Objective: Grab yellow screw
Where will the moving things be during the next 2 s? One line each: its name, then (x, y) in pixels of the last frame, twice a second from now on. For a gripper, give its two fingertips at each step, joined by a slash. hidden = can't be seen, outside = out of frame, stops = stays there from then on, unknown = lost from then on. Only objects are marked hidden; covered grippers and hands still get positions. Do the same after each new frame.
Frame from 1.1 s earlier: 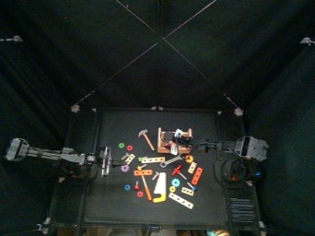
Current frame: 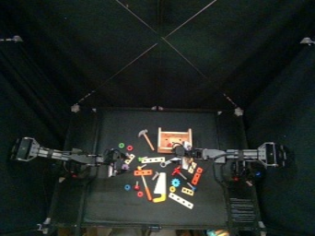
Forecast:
left gripper: (127, 170)/(129, 160) (134, 170)/(136, 161) (139, 170)/(141, 162) stops

